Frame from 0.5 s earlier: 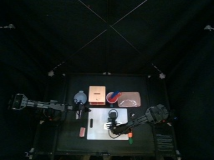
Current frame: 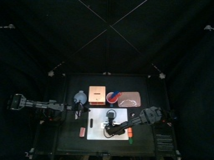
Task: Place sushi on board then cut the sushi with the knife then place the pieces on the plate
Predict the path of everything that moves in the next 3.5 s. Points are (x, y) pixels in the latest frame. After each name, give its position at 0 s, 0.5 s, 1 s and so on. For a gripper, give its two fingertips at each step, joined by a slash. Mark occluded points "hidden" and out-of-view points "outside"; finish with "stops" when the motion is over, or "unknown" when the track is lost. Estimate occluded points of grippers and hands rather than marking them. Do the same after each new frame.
robot's left gripper: (90, 111)/(90, 111) (89, 111)/(89, 111) (89, 111)/(89, 111) (88, 110)/(88, 111) (89, 108)/(89, 108) (88, 106)/(88, 106) stops
robot's right gripper: (106, 122)/(113, 122) (106, 121)/(113, 120) (110, 113)/(117, 109) (118, 98)/(124, 94) (119, 94)/(123, 90) (118, 93)/(122, 90) (116, 97)/(119, 93) (116, 98)/(119, 94)

